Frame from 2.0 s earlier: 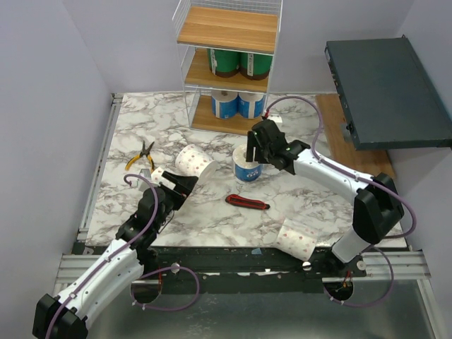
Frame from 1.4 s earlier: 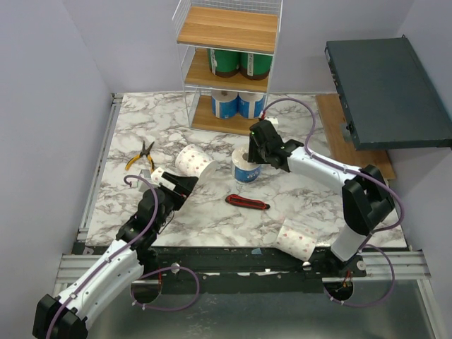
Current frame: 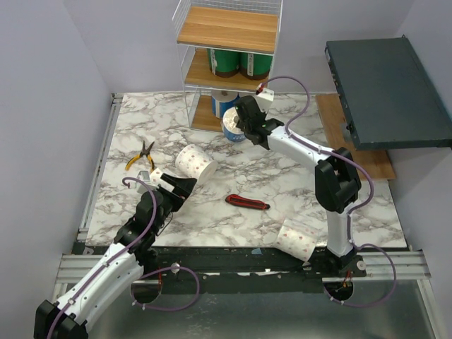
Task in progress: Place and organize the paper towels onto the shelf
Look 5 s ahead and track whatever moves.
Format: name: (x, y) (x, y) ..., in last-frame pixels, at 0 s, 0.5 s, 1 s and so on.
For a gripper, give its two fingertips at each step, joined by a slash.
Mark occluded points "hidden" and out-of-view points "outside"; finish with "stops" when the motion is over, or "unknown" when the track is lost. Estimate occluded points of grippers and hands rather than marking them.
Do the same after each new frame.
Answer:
blue-wrapped paper roll: (234, 124) (233, 121) (229, 120) (225, 119) (232, 115) stops
robot's right gripper: (244, 121)/(252, 123) (242, 118)/(250, 121) (237, 116)/(243, 120) (236, 118)/(243, 122) (245, 114)/(251, 118) (244, 108)/(247, 111) (241, 111)/(248, 117) (242, 112)/(253, 120) (245, 127)/(250, 129) (236, 132)/(245, 134) (234, 127)/(242, 129)

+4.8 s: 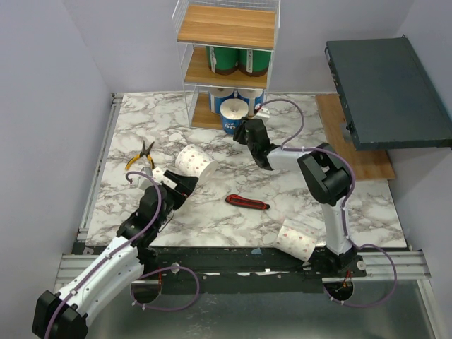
blue-wrapped paper roll: (234, 117) (231, 115) (226, 113) (220, 113) (217, 112) (218, 112) (218, 112) stops
blue-wrapped paper roll: (221, 98) (219, 97) (217, 96) (213, 95) (210, 95) stops
robot's right gripper: (235, 130)/(243, 131) (231, 124)/(239, 126) (226, 123)/(234, 124) (218, 122)/(226, 123) (220, 123)/(228, 124) (232, 124)/(242, 126) (229, 122)/(234, 122) (211, 132)/(211, 132) (211, 128)/(211, 128) (220, 123)/(220, 123) (224, 121)/(224, 121)

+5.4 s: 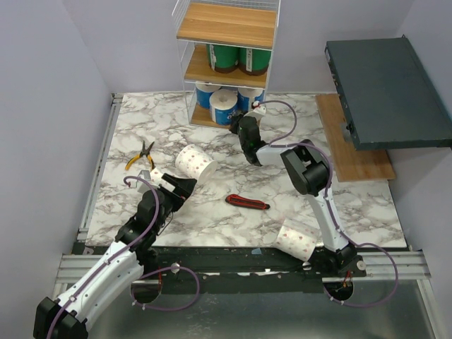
robot's left gripper: (183, 192)/(194, 180) (183, 192)/(195, 179) (183, 192)/(195, 179) (183, 192)/(195, 180) (182, 192)/(194, 179) (182, 192)/(194, 179) (179, 195)/(191, 182) (174, 195)/(186, 182) (168, 184)/(182, 171) (147, 178)/(167, 165) (176, 164)/(196, 157)
robot's right gripper: (234, 117)/(234, 117) (235, 116)/(235, 116) (215, 120)/(215, 120) (214, 116)/(214, 116) (221, 114)/(221, 114) (222, 116)/(222, 117) (218, 115)/(226, 116) (221, 133)/(230, 133) (242, 150)/(260, 152) (258, 167)/(275, 169) (251, 176)/(267, 176)

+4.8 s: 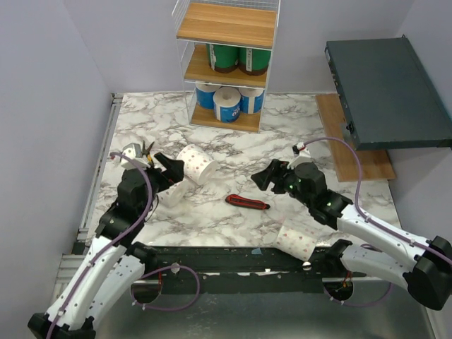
white paper roll with pink dots: (196, 164) (196, 164) (196, 164) (196, 164) (196, 164) (200, 167) (217, 169) stops
robot's left gripper: (162, 170)/(182, 161) (167, 150)/(185, 138) (173, 137)/(189, 126) (179, 142)/(195, 132) (177, 151)/(195, 141) (183, 160)/(200, 150) (201, 171)/(218, 163) (183, 125)/(200, 116) (179, 160)/(194, 152) (176, 165)/(191, 158) (177, 168)/(192, 161)
robot's right gripper: (253, 175)/(269, 176) (253, 176)/(268, 177) (255, 179)/(270, 179) (256, 179)/(271, 179) (256, 180)/(271, 180) (256, 181)/(271, 181) (257, 180)/(272, 181) (263, 133)/(280, 138) (257, 85)/(277, 89) (259, 72)/(274, 74) (267, 73)/(269, 74)

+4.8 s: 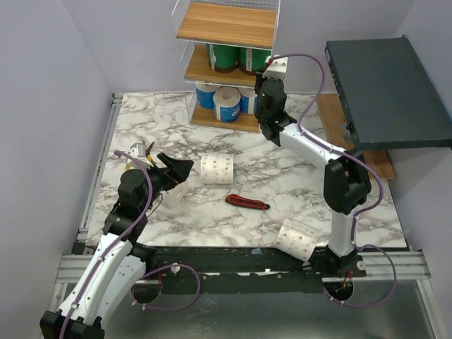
blue-wrapped paper roll: (227, 105) (227, 105) (226, 106) (230, 111) (238, 122) (242, 126) (243, 128) (244, 130) (244, 130) (242, 132) (237, 138)
wire shelf with wooden boards: (227, 65) (227, 65) (227, 66) (233, 71) (244, 82) (248, 86) (250, 88) (251, 89) (251, 89) (249, 91) (241, 98)
blue-wrapped paper roll: (208, 93) (208, 93) (208, 93) (213, 97) (222, 107) (225, 110) (227, 113) (227, 114) (227, 114) (225, 117) (216, 125)
blue-wrapped paper roll: (250, 97) (250, 97) (250, 100) (254, 106) (263, 117) (266, 121) (269, 124) (270, 125) (270, 125) (268, 126) (262, 129)
green-wrapped roll: (223, 54) (223, 54) (222, 55) (228, 60) (239, 71) (242, 75) (244, 77) (245, 78) (245, 79) (242, 81) (234, 89)
green-wrapped roll: (255, 56) (255, 56) (254, 58) (259, 66) (270, 78) (274, 82) (276, 85) (277, 86) (277, 87) (275, 88) (268, 91)
robot's left gripper: (177, 168)/(192, 161) (178, 168)/(193, 161) (178, 169)/(193, 162) (180, 169)/(194, 162) (178, 163)/(193, 155) (174, 104)/(196, 103) (178, 80)/(200, 86) (186, 67)/(203, 72) (196, 79)/(196, 79) (194, 84)/(194, 84) (190, 101)/(190, 101)
robot's right gripper: (264, 72)/(273, 74) (268, 74)/(268, 74) (266, 77)/(266, 77) (270, 86)/(270, 86) (281, 100)/(281, 100) (285, 106)/(285, 106) (285, 108)/(285, 108) (287, 110)/(287, 110) stops

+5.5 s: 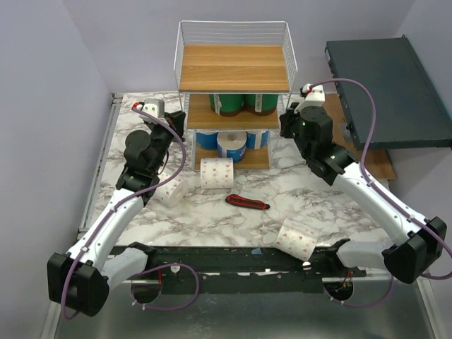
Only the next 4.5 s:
white paper roll with pink dots: (217, 173) (217, 174) (217, 174) (217, 174) (217, 174) (217, 174) (217, 174) (218, 177) (221, 180) (231, 188)
robot's left gripper: (184, 111)/(184, 111) (169, 112)/(183, 113) (145, 130)/(172, 128) (180, 177)/(198, 176) (187, 182)/(203, 177) stops
robot's right gripper: (282, 117)/(282, 117) (278, 121)/(291, 122) (272, 150)/(289, 149) (251, 179)/(261, 180) (235, 180)/(246, 182) (227, 175)/(237, 176) (223, 174)/(233, 175) (221, 176)/(228, 176) (228, 181)/(232, 181) (237, 188)/(242, 185)

